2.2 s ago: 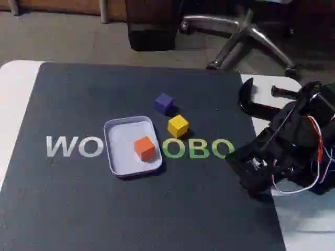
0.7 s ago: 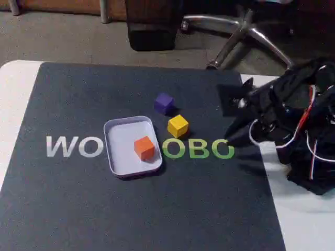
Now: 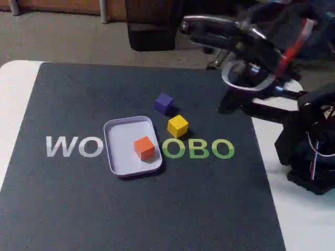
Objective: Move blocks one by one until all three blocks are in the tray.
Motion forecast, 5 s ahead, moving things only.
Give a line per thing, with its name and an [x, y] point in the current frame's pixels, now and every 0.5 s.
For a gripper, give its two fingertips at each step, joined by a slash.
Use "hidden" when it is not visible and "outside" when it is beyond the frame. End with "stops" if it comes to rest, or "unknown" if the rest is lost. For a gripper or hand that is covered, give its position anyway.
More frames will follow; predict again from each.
purple cube: [164, 104] [164, 104] [164, 104] [164, 104] [164, 104] [164, 104] [164, 103] [166, 101] [153, 105] [143, 118] [136, 129]
gripper: [217, 105]/[216, 112] [194, 87]/[187, 95] [175, 83]/[166, 94] [168, 90]/[159, 101] [167, 90]/[158, 102] [165, 91]/[158, 104] [168, 97]/[162, 111] [165, 95]/[162, 104] [151, 95]/[147, 105] [131, 116]/[131, 128] [128, 113]/[127, 132]

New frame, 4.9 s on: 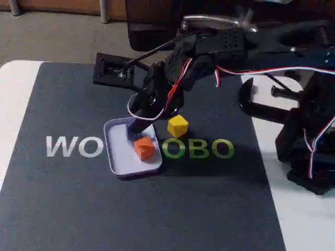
gripper: [127, 114]/[127, 132] [155, 95]/[159, 115] [170, 84]/[177, 104] [176, 96]/[186, 115] [182, 104]/[193, 122] [180, 101]/[192, 118] [183, 109]/[196, 125] [178, 115]/[190, 131] [175, 116]/[187, 132] [170, 122]/[182, 138] [170, 122]/[177, 132]

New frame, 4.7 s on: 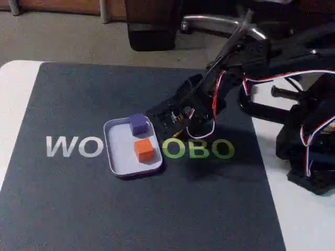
yellow cube: [178, 126] [176, 126] [150, 122] [138, 129] [126, 136] [120, 139] stops
gripper: [170, 123]/[178, 135] [168, 125]/[175, 135] [145, 120]/[147, 132] [127, 125]/[127, 137] [124, 124]/[122, 138] [125, 120]/[123, 147] [138, 113]/[138, 142] [189, 128]/[195, 147] [221, 164]/[221, 164] [240, 181]/[240, 182] [242, 186]/[247, 192]

